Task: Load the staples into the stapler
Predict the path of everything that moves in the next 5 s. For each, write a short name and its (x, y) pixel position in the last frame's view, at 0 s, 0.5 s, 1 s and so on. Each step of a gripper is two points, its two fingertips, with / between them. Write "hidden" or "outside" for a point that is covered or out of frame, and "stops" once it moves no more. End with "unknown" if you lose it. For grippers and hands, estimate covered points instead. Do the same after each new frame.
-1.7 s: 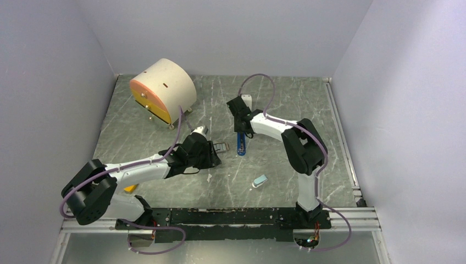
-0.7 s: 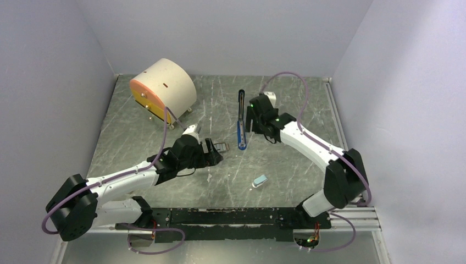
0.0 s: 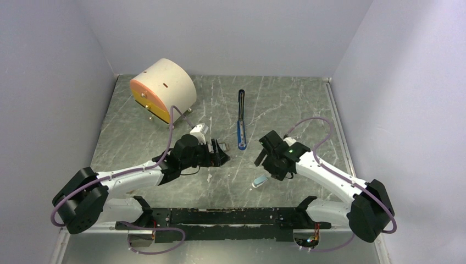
small light blue stapler: (259, 181) (259, 181) (259, 180) (257, 177) (251, 162) (249, 153) (248, 153) (247, 152) (247, 152) (247, 152) (251, 159)
robot's left gripper: (215, 157)/(229, 157) (210, 160)/(224, 162) (207, 163)/(222, 165) (212, 165)/(227, 167) (228, 166)/(237, 166) (244, 160)/(248, 160) (241, 161)/(244, 161) (240, 158)/(241, 158) (239, 158)/(240, 158) (238, 160)/(239, 160) (241, 168)/(242, 168)
robot's right gripper: (258, 165)/(272, 175) (254, 174)/(264, 185) (254, 178)/(258, 182) (254, 177)/(257, 181) (250, 153)/(253, 156) (245, 152)/(248, 156) (244, 154)/(247, 158) (243, 153)/(246, 157) (246, 152)/(248, 155) (254, 150)/(255, 154) (259, 151)/(262, 156)

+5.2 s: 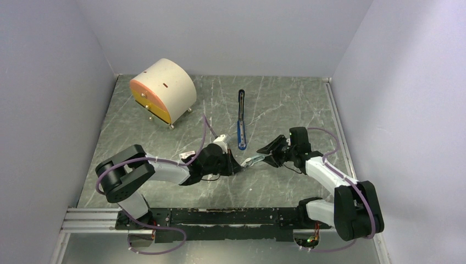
small light blue stapler: (252, 161) (254, 159) (254, 160) (254, 160) (262, 143) (262, 139) stops
robot's left gripper: (243, 169)/(243, 169) (248, 165)/(248, 165) (247, 167)/(247, 167) (247, 167)/(248, 167) (236, 156)/(245, 157) (211, 143)/(225, 143) (208, 144)/(223, 144) (206, 145)/(221, 145) (198, 141)/(214, 140) (176, 143)/(193, 140) (175, 142)/(193, 139)
robot's right gripper: (258, 151)/(262, 158) (254, 151)/(260, 161) (253, 155)/(258, 163) (254, 158)/(256, 161) (260, 141)/(265, 143) (262, 139)/(267, 140) (260, 138)/(265, 139) (259, 138)/(267, 139) (250, 130)/(261, 130) (225, 139)/(234, 137) (216, 144)/(224, 142)

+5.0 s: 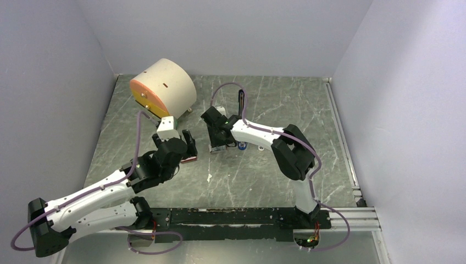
strip of staples: (218, 148) (218, 148) (218, 148) (218, 148) (229, 153) (237, 163) (237, 164) hidden hidden hidden hidden
robot's right gripper: (216, 144)/(223, 143) (213, 143)/(219, 141) (215, 145)/(220, 144) (217, 143)/(219, 143) (221, 139)/(223, 138) (236, 161)/(239, 161) (235, 161)/(238, 160) stops

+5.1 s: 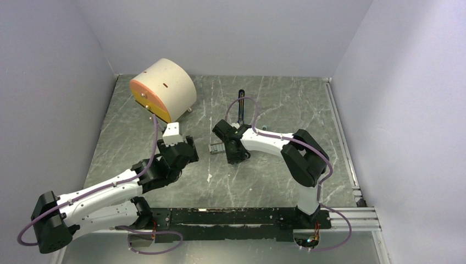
robot's left gripper: (176, 148)/(194, 146) (177, 149)/(195, 147) (183, 149)/(201, 147) (194, 152)/(210, 149) stops
robot's right gripper: (232, 163)/(236, 162) (234, 154)/(237, 153) (245, 124)/(247, 124) (243, 125)/(245, 125) (242, 127)/(244, 127) (241, 126)/(243, 126) (241, 126)/(244, 126) (241, 127)/(244, 127) (242, 129)/(245, 129) stops

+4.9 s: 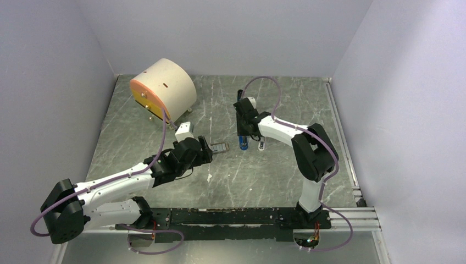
robot's left gripper: (196, 154)/(211, 151) (195, 154)/(210, 151) (191, 156)/(206, 152) stops
robot's right gripper: (241, 132)/(248, 132) (237, 124)/(241, 124) (218, 144)/(225, 142) (213, 149)/(219, 147) (213, 148)/(217, 147) (214, 148)/(218, 147) (214, 149)/(217, 148) (214, 148)/(217, 147) (215, 142)/(217, 142) (232, 161)/(235, 160) (232, 165)/(239, 163)

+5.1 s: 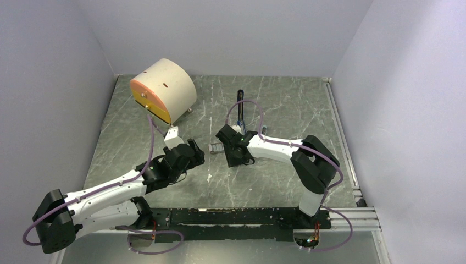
robot's right gripper: (232, 165)/(239, 163) (232, 163)/(237, 162) (233, 164)/(236, 163) (234, 164)/(236, 163) (242, 147)/(244, 146) (261, 135)/(263, 135) (262, 137)/(264, 137) stops

